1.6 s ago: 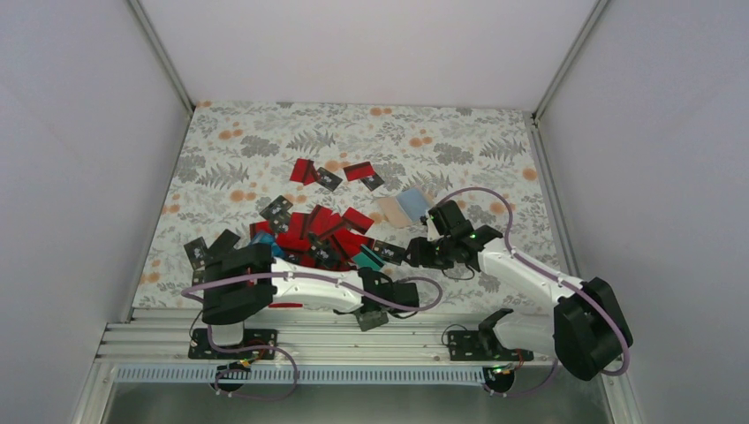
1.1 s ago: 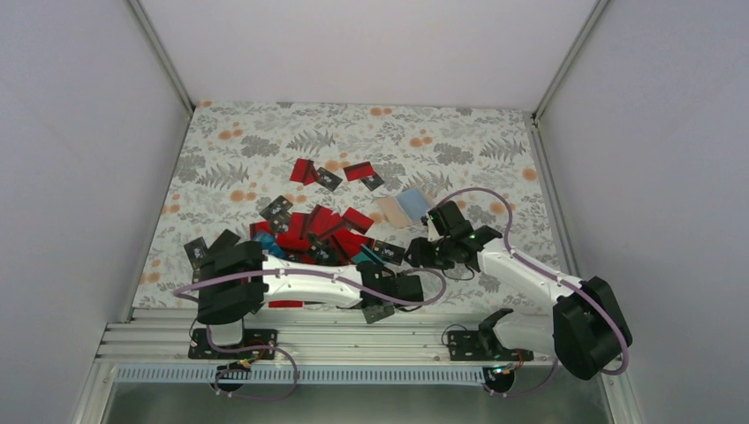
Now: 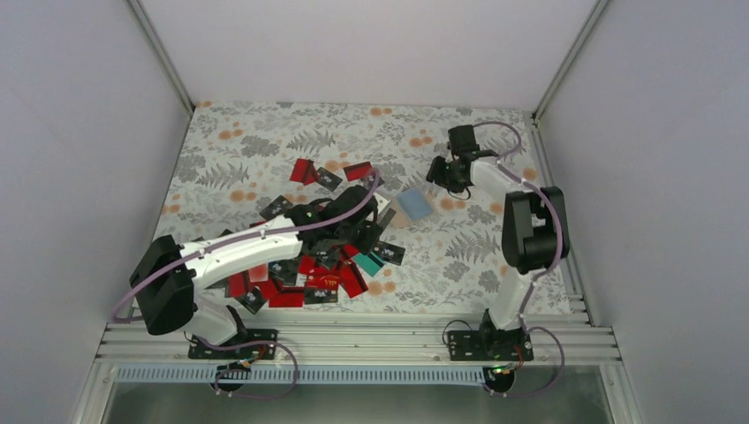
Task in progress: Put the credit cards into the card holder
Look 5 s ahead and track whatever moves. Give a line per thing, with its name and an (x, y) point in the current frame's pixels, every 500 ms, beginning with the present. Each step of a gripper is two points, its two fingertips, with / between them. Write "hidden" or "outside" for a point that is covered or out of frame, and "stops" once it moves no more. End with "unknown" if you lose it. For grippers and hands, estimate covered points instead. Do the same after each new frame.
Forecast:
blue and tan card holder: (405, 207) (402, 210) (399, 212) (394, 215) (389, 218) stops
black credit card: (380, 207) (392, 202) (400, 198) (391, 200) (383, 201) (381, 207) (381, 208) (383, 211) stops
robot's left gripper: (376, 230)/(376, 230) (395, 209)/(396, 209) (396, 203)/(397, 203) (383, 216)/(384, 216) (380, 208)/(380, 208) (379, 212)/(379, 212) (379, 215)/(380, 215) (380, 218)/(381, 217) stops
robot's right gripper: (429, 176)/(443, 182) (424, 188)/(436, 193) (417, 202)/(424, 206) (417, 219)/(422, 222) (417, 219)/(421, 222) stops

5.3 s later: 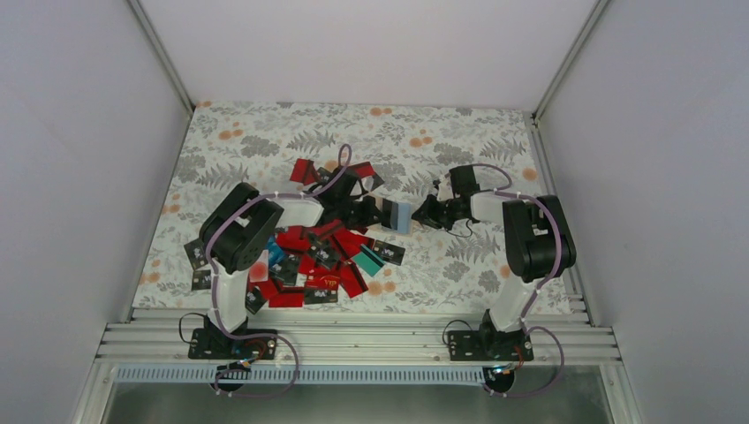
robot's left gripper: (385, 220)/(385, 220) (386, 221)/(386, 221) (389, 222)/(389, 222) (392, 223)/(392, 223) (391, 225)/(397, 223) (388, 228)/(399, 225) (378, 226)/(392, 225) (380, 210)/(390, 211) (383, 217)/(385, 217) stops
robot's right gripper: (413, 218)/(416, 219) (412, 217)/(415, 219) (412, 217)/(415, 219) (412, 217)/(415, 219) (412, 216)/(415, 218) (412, 213)/(415, 215) (411, 204)/(418, 208) (414, 203)/(427, 208) (393, 214)/(404, 218) (392, 225)/(401, 229) (393, 225)/(402, 229)

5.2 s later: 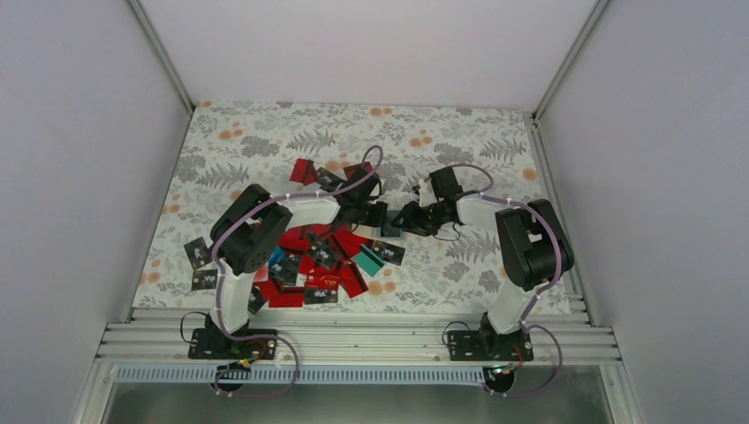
robot's left gripper: (384, 219)/(385, 219) (384, 219)/(385, 219) (384, 219)/(385, 219) (384, 219)/(385, 219) (383, 221)/(383, 221) (380, 222)/(381, 222) (373, 224)/(374, 224) (357, 224)/(358, 224) (350, 228)/(350, 228) stops
robot's right gripper: (393, 225)/(402, 229) (392, 224)/(403, 228) (392, 224)/(402, 228) (391, 225)/(401, 229) (387, 223)/(398, 226) (382, 219)/(393, 222) (372, 218)/(383, 220) (363, 218)/(374, 219) (362, 219)/(373, 220) (376, 220)/(389, 221) (390, 217)/(402, 218)

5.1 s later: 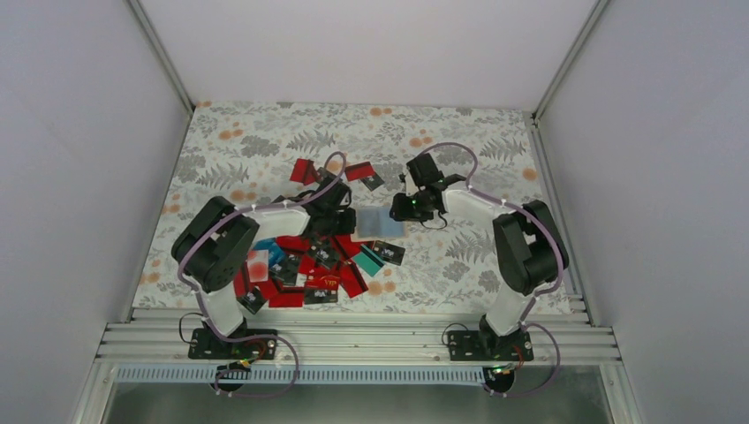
robot's left gripper: (352, 226)/(353, 226) (368, 224)/(368, 224) (358, 223)/(359, 223) (329, 261)/(332, 261) (310, 290)/(319, 290) (302, 289)/(318, 288) (304, 265)/(319, 263) (309, 255)/(316, 254) stops
robot's right gripper: (391, 214)/(404, 215) (396, 211)/(410, 212) (393, 209)/(406, 210) (372, 232)/(383, 230) (347, 261)/(356, 257) (339, 275)/(348, 271) (331, 258)/(343, 254) (334, 254)/(346, 252) (334, 253)/(346, 251) (330, 252)/(342, 250) (328, 262)/(338, 263)

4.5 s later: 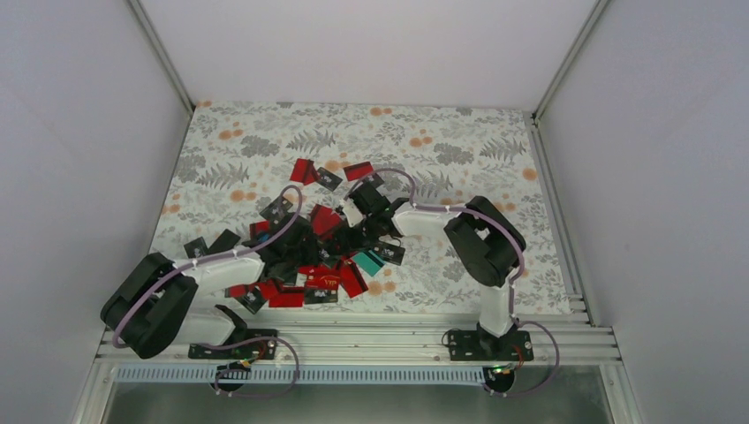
black credit card: (324, 254) (323, 258) (323, 260) (324, 258) (326, 255) (328, 252) (342, 235) (358, 212) stops
robot's left gripper: (312, 251)/(316, 251) (311, 256)/(314, 256) (309, 262)/(312, 261) (318, 262)/(320, 262) (322, 259)/(325, 259) (323, 260)/(326, 260) (313, 257)/(322, 256) (328, 228)/(342, 228) (350, 207)/(358, 210) stops
robot's right gripper: (330, 252)/(342, 251) (327, 263)/(337, 264) (335, 259)/(347, 258) (332, 258)/(345, 257) (326, 264)/(337, 264) (334, 263)/(336, 263) (344, 254)/(345, 254) (362, 220)/(362, 220) (362, 221)/(363, 220) (362, 222)/(366, 219) (371, 213)/(373, 211)

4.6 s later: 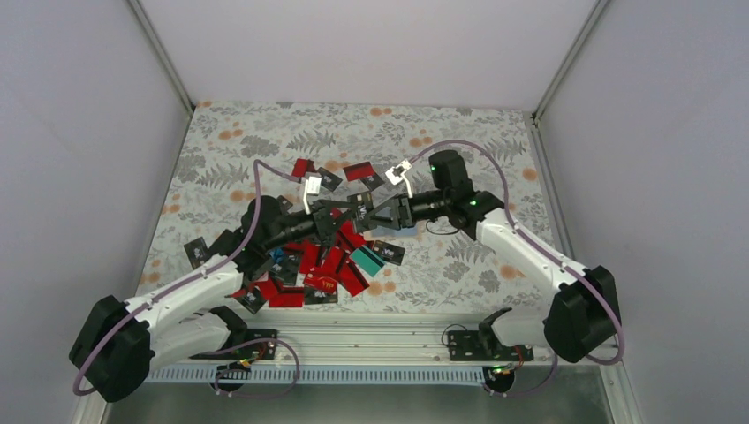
black credit card: (362, 211) (363, 212) (365, 213) (382, 209) (405, 208) (407, 214) (405, 210) (397, 203) (393, 200) (389, 200) (390, 208)
robot's left gripper: (356, 205)/(356, 206) (356, 205)/(356, 205) (359, 207)/(360, 207) (356, 210)/(361, 212) (362, 213)/(370, 215) (368, 218)/(375, 219) (382, 215)/(391, 217) (379, 204)/(385, 207) stops
robot's right gripper: (366, 218)/(370, 215) (371, 213)/(373, 211) (370, 213)/(371, 213) (382, 204)/(383, 204) (409, 210)/(410, 211) (414, 213)/(415, 214) (409, 212)/(410, 212) (401, 201)/(402, 201) (399, 202)/(399, 202) (394, 204)/(394, 204) (398, 201)/(409, 203)

